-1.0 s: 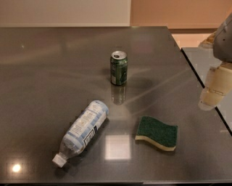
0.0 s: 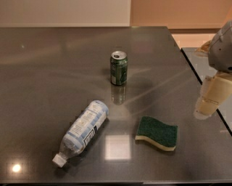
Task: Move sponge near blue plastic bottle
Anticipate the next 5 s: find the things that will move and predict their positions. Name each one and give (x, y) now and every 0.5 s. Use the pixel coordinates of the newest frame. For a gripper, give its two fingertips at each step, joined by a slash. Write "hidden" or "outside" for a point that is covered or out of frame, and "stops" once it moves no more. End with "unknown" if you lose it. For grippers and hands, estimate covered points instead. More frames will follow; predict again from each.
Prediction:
green and yellow sponge: (157, 133) (157, 133) (157, 133) (157, 133) (157, 133) (157, 133) (156, 133) (154, 130) (147, 120) (135, 117) (125, 120)
robot gripper: (199, 117)/(195, 53) (187, 134)/(181, 69) (178, 146)/(171, 82) (172, 156)/(165, 91) (170, 161)/(163, 97) (166, 161)/(161, 105) (160, 150)/(157, 119) (157, 144)/(155, 116) (151, 133)/(148, 106) (139, 131)/(136, 104) (130, 133)/(127, 107)

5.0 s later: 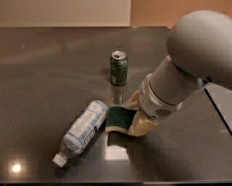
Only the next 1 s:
green and yellow sponge: (125, 120) (121, 123) (117, 126)
robot gripper: (130, 133)/(127, 107) (125, 136)/(122, 110) (121, 139)/(117, 113)

